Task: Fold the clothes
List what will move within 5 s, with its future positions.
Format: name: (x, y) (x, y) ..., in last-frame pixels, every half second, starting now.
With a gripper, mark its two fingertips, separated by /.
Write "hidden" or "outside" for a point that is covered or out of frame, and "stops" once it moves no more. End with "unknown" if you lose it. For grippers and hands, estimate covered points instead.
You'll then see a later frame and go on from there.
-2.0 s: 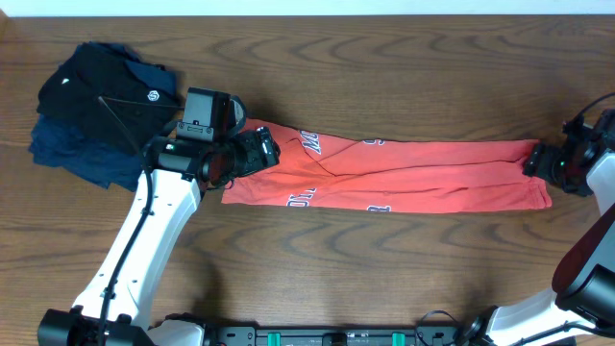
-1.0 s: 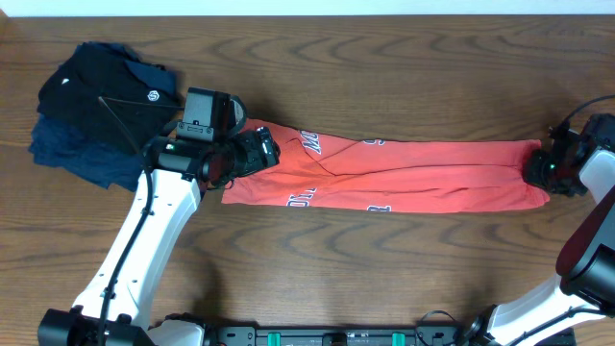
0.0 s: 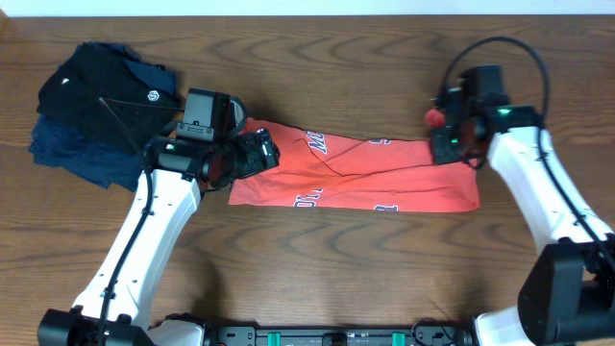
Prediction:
robot's left gripper: (241, 166)/(278, 152) (241, 168)/(278, 154) (241, 169)/(278, 155) (234, 169)/(276, 156) (230, 171)/(272, 159) (230, 171)/(272, 159) (229, 171)/(272, 159) (229, 173)/(271, 161) (229, 173)/(271, 161) (236, 166)/(277, 158) (261, 161)/(271, 159)
robot's right gripper: (437, 149)/(437, 149) (394, 167)/(394, 167) (373, 167)/(395, 164) (381, 168)/(407, 165) (382, 167)/(405, 166) (381, 163)/(383, 163) (376, 155)/(389, 156) (381, 152)/(381, 152) (379, 134)/(396, 136) (380, 122)/(429, 120) (444, 143)/(497, 150)

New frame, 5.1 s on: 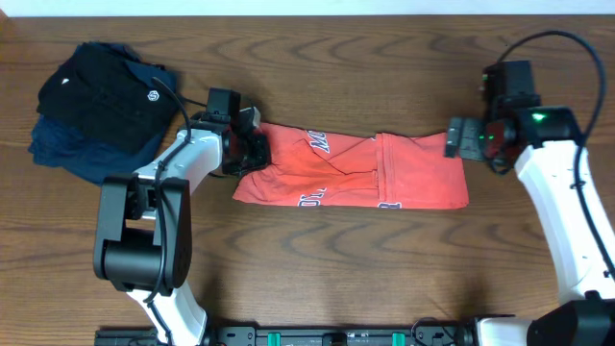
red printed T-shirt: (349, 170) (318, 162) (300, 152) (309, 157) (319, 161) (328, 163) (333, 150) (338, 138) (341, 131) stops
robot's left gripper: (269, 161)/(270, 160) (209, 122)/(210, 122) (293, 131)/(295, 131) (337, 149)/(342, 149) (303, 102)/(337, 105) (227, 131)/(260, 117) (225, 137)/(259, 122) stops
robot's right gripper: (457, 144)/(509, 154) (502, 154)/(555, 173) (502, 156)/(555, 175) (500, 155)/(552, 174) (461, 146)/(506, 157) (349, 153)/(387, 140) (349, 140)/(352, 139) (335, 67)/(362, 59) (355, 111)/(397, 101) (349, 119)/(389, 121) (347, 117)/(347, 117)

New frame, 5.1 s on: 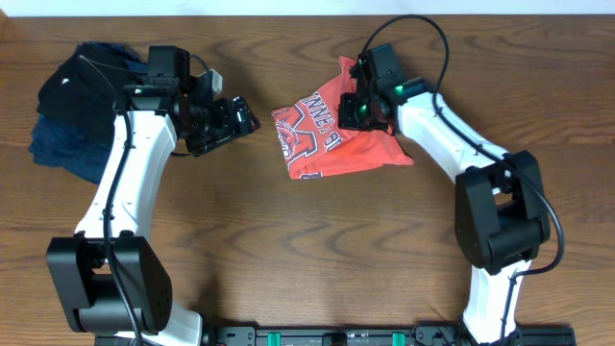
red printed T-shirt: (341, 131) (339, 132) (341, 135) (339, 138) (332, 141) (326, 145) (321, 149) (321, 150) (315, 143) (258, 120) (139, 95)
robot's left gripper: (225, 139)/(259, 125) (225, 140)/(258, 125) (224, 140)/(260, 125) (251, 106)/(288, 102) (272, 133)/(299, 130) (277, 194)/(285, 191) (231, 121)/(274, 113) (276, 110)/(308, 109) (329, 138)/(330, 138) (215, 51)/(217, 50) (80, 53)/(82, 51)
robot's right gripper: (338, 118)/(338, 118) (373, 146)/(373, 146) (410, 144)/(427, 147) (378, 133)/(393, 136) (372, 157)/(387, 159) (383, 107)/(401, 109) (409, 96)/(433, 98) (426, 116)/(453, 118) (427, 118)/(454, 121) (429, 122)/(456, 124) (430, 123)/(456, 125)

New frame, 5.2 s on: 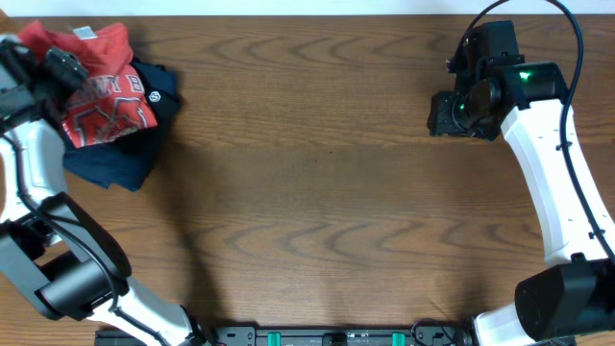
robot's left gripper: (47, 86)/(71, 57) (14, 46)/(45, 10) (208, 116)/(257, 117) (165, 150)/(226, 152) (156, 235)/(215, 237) (157, 244)/(215, 247) (157, 245)/(215, 247) (157, 245)/(215, 247) (157, 245)/(215, 247) (151, 238)/(209, 236) (164, 200)/(215, 196)
robot's right gripper: (430, 123)/(456, 125) (424, 111)/(458, 114) (414, 89)/(463, 90) (450, 118)/(510, 118) (460, 238)/(518, 239) (465, 238)/(524, 241) (486, 193)/(549, 200) (459, 190)/(513, 194) stops

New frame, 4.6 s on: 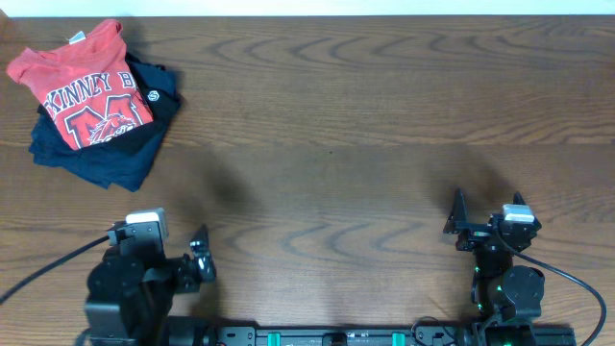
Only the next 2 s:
robot's left gripper: (149, 231)/(205, 226) (164, 195)/(215, 191) (170, 198)/(219, 195) stops

